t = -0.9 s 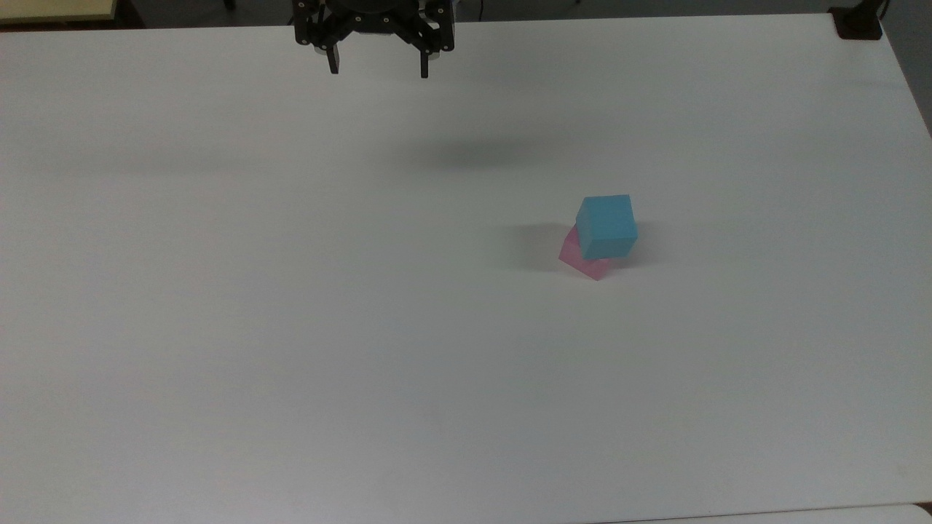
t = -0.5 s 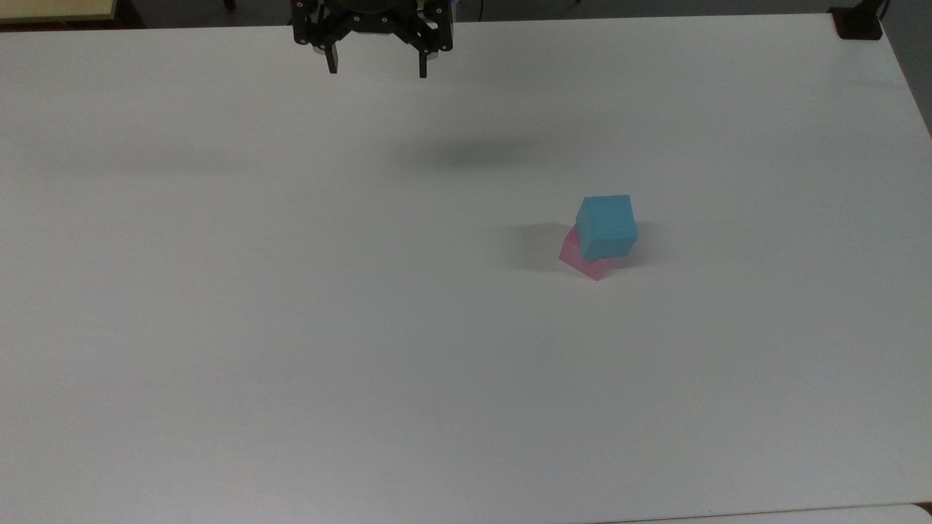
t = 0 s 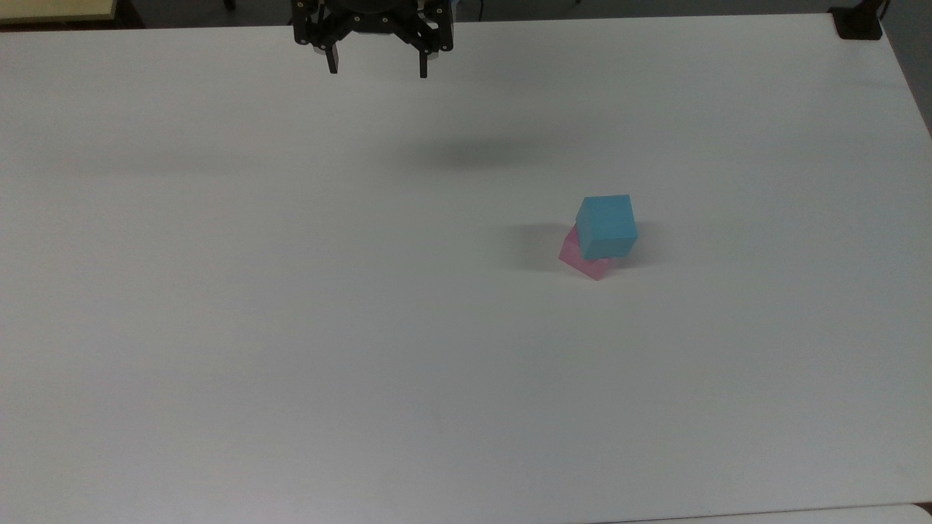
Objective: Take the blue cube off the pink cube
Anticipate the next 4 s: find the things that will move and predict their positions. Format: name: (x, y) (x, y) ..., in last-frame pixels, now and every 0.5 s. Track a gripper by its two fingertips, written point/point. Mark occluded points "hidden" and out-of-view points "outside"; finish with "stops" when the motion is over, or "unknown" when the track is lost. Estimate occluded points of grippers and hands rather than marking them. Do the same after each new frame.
blue cube: (606, 227) (606, 227) (606, 227) (606, 227) (599, 233) (468, 248) (385, 261) (371, 263) (371, 263)
black robot gripper: (333, 73)/(422, 77) (407, 86)/(495, 80) (519, 149)/(601, 141) (579, 217)/(652, 214) (574, 238)/(627, 227) (443, 256)/(494, 243) (358, 265)/(415, 258) (331, 208)/(410, 202) (312, 87)/(402, 84)

